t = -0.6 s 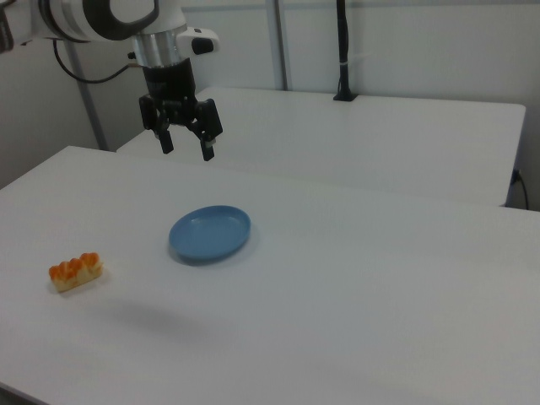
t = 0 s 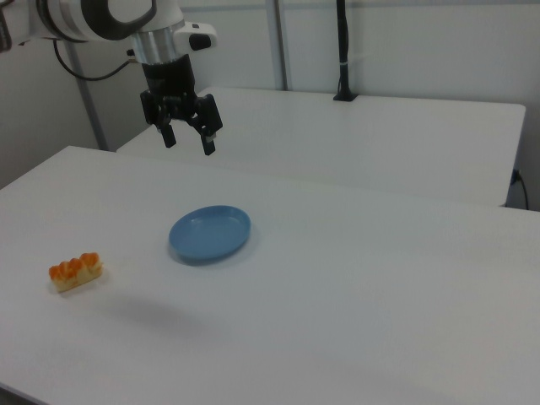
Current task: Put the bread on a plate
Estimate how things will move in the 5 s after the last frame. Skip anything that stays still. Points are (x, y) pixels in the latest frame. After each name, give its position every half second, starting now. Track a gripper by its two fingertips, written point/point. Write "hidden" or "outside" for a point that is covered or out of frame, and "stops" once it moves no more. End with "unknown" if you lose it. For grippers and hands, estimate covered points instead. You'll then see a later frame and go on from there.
gripper: (211, 153)/(175, 147) (210, 153)/(175, 147) (210, 155)/(174, 149) (206, 151)/(171, 145) (186, 153)/(151, 148) (168, 159)/(136, 153) (119, 197)/(98, 186) (91, 244)/(74, 231) (81, 264)/(70, 248) (75, 281)/(64, 264) (78, 278)/(67, 261)

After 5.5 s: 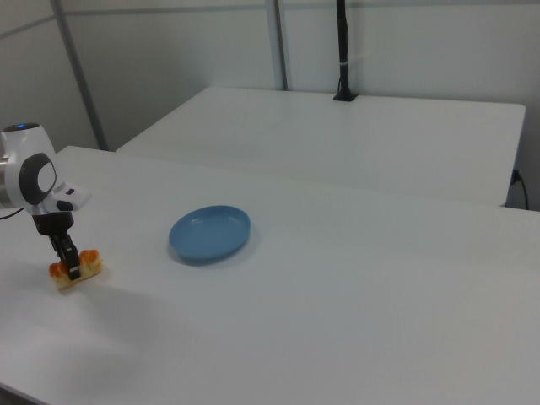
orange-topped bread: (76, 268) (109, 234) (142, 200) (168, 195) (190, 204) (203, 216) (207, 228) (206, 237) stops
gripper: (77, 278)/(71, 270) (91, 254)/(86, 247) (143, 204)/(137, 197) (183, 200)/(177, 193) (197, 213)/(189, 208) (208, 225)/(200, 221) (214, 231)/(201, 222) (224, 206)/(207, 193) (210, 157)/(186, 151) (205, 125)/(167, 121) (222, 139)/(189, 132)

